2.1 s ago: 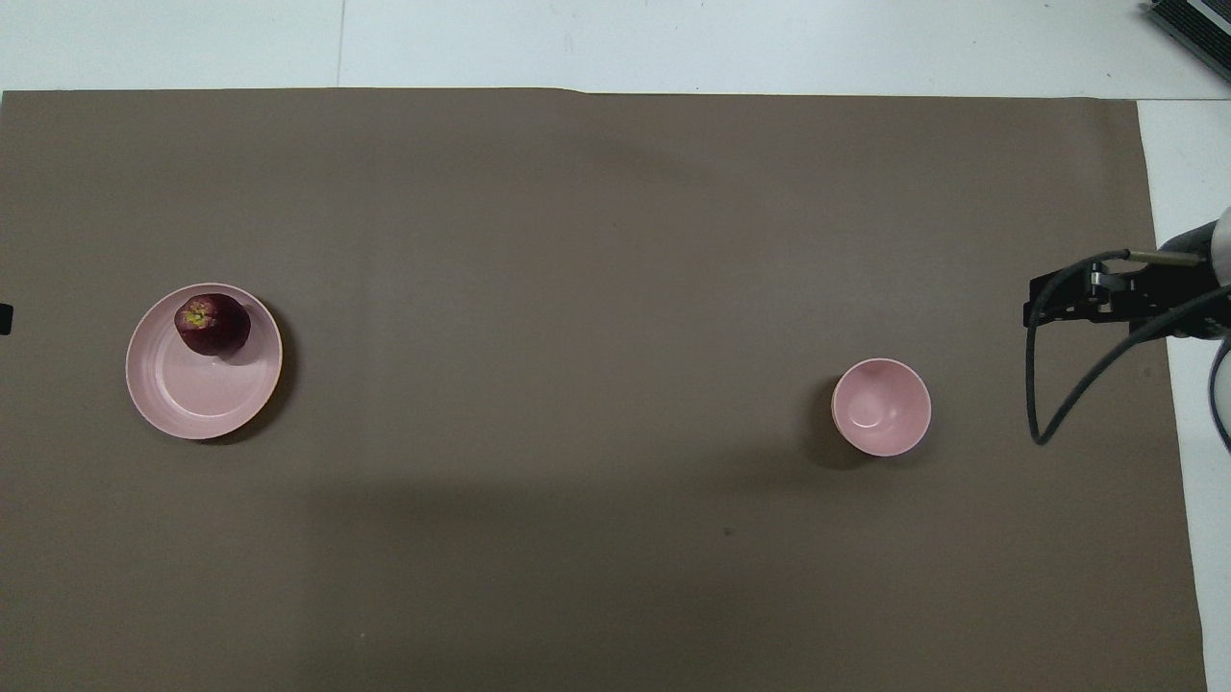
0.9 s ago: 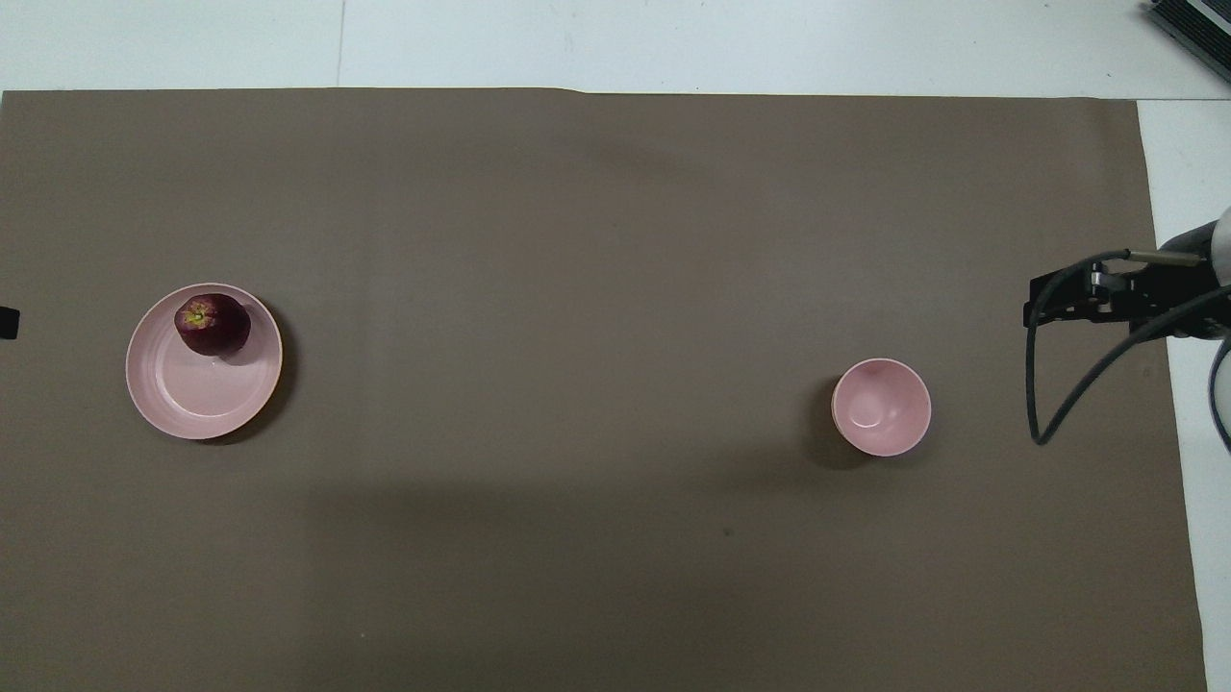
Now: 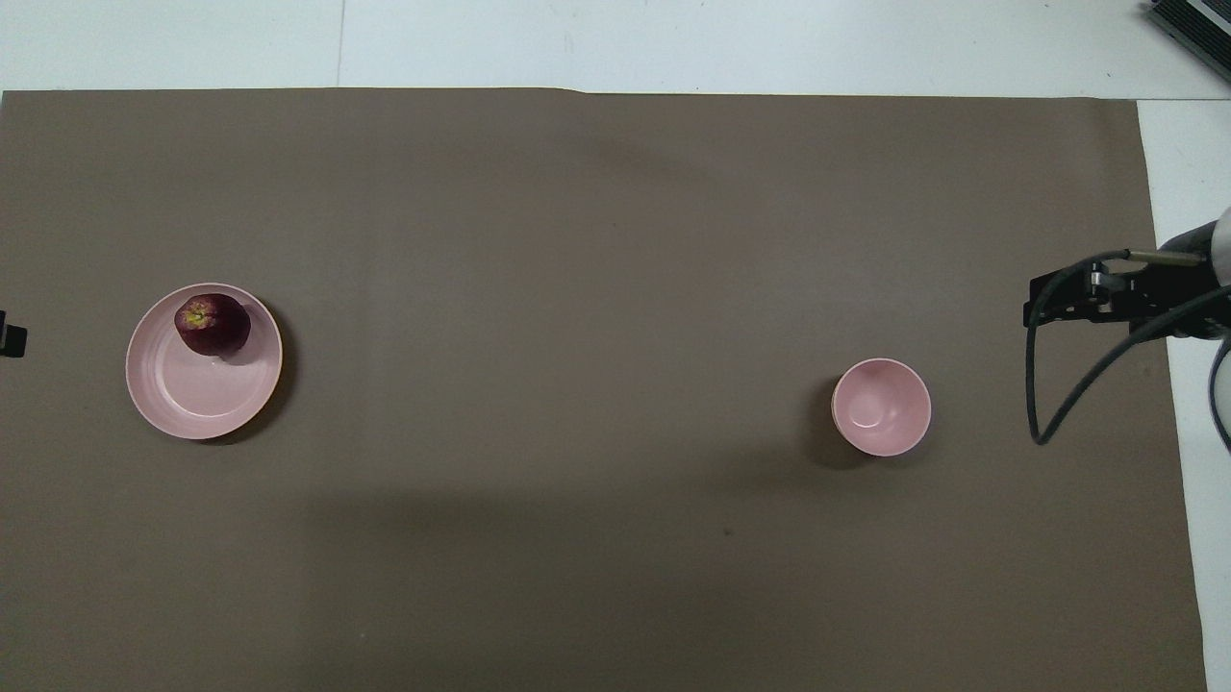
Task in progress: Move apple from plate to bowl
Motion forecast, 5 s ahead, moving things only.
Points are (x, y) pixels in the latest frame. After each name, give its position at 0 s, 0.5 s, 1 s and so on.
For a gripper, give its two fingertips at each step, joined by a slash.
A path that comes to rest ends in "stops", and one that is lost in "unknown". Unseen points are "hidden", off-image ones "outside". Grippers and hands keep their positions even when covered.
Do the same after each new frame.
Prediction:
dark red apple: (212, 325) (212, 325) (212, 325) (212, 325) (212, 325) (212, 325) (214, 325) (212, 321) (213, 288) (362, 274) (512, 268)
robot's left gripper: (9, 342)/outside (13, 343)/outside (42, 321)/outside (122, 294)/(23, 292) (184, 298)/(102, 297) (222, 302)/(150, 304) (238, 317)/(180, 319) (228, 314)/(180, 315) (231, 278)/(182, 281) (380, 259)/(341, 274) (522, 246)/(482, 268)

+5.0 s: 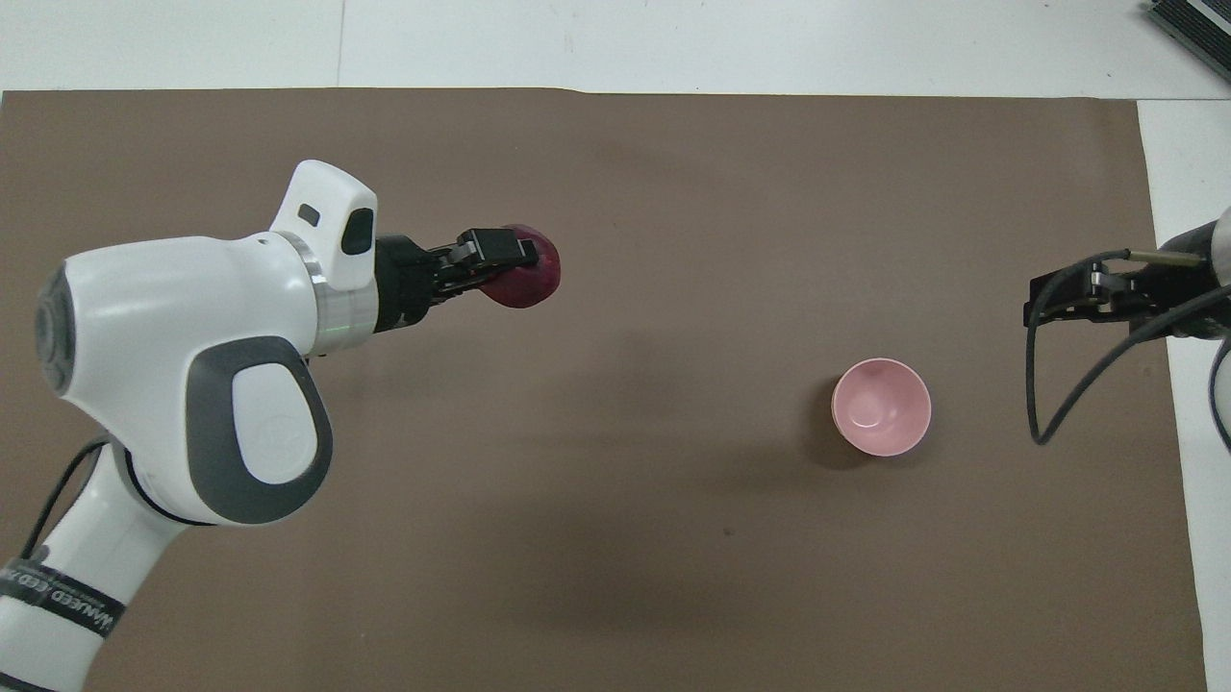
dark red apple: (519, 267) (593, 298) (629, 324) (634, 330) (637, 334) (632, 331) (634, 331) (631, 330) (636, 327) (730, 335) (837, 360)
robot's left gripper: (530, 246)/(490, 269) (593, 267)/(551, 290) (648, 305)/(602, 325) (651, 311)/(605, 331) (655, 315)/(609, 334) (649, 312)/(603, 332) (652, 312)/(607, 332) (649, 310)/(603, 330) (638, 296)/(567, 319) (504, 291)/(429, 303) (384, 265)/(302, 270)
robot's right gripper: (1131, 330)/(1031, 316) (1095, 358)/(1000, 342) (909, 384)/(839, 329) (758, 366)/(714, 289) (685, 351)/(657, 265) (662, 359)/(634, 274) (661, 367)/(633, 284) (654, 361)/(631, 296) (658, 356)/(636, 297) (758, 349)/(720, 305) (877, 343)/(824, 325)

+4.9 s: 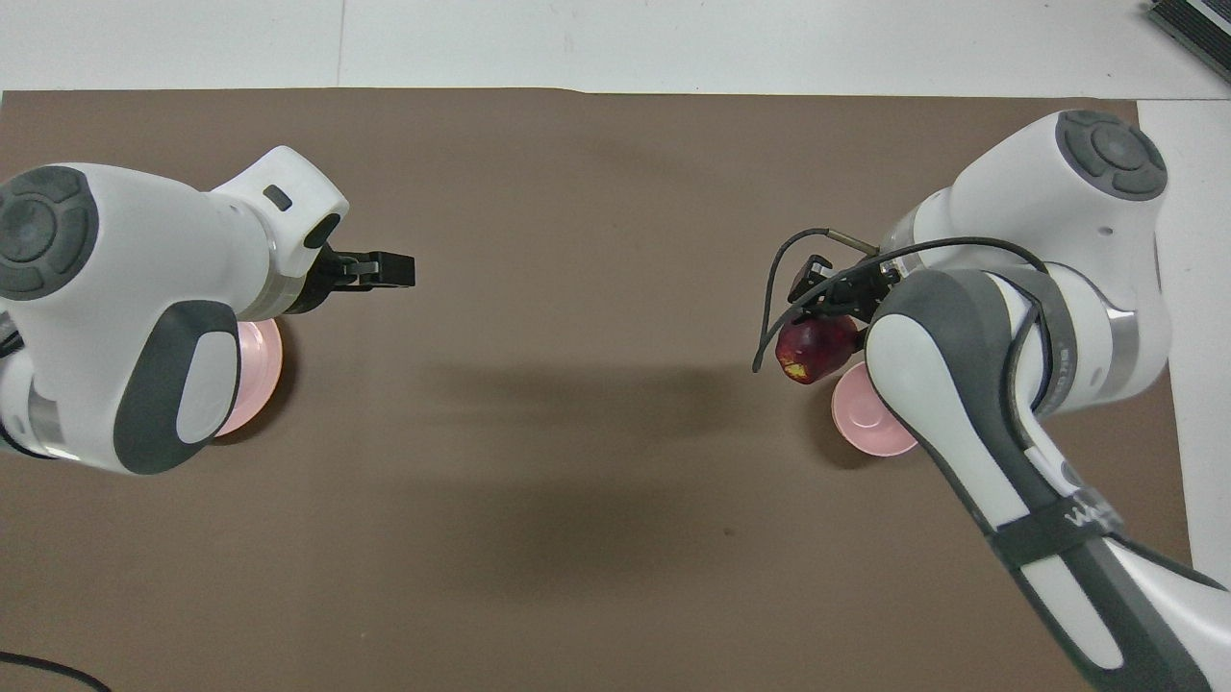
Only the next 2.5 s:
dark red apple: (816, 348) (903, 396) (882, 404) stops
robot's left gripper: (404, 273)/(323, 278) (327, 252)/(239, 257) (171, 263)/(63, 265) (73, 313)/outside (87, 335)/outside (88, 353)/outside
robot's right gripper: (847, 342)/(796, 317) (938, 377)/(883, 370) (914, 397)/(864, 391) (958, 353)/(879, 348) (1074, 317)/(979, 313) (1171, 341)/(1060, 331)

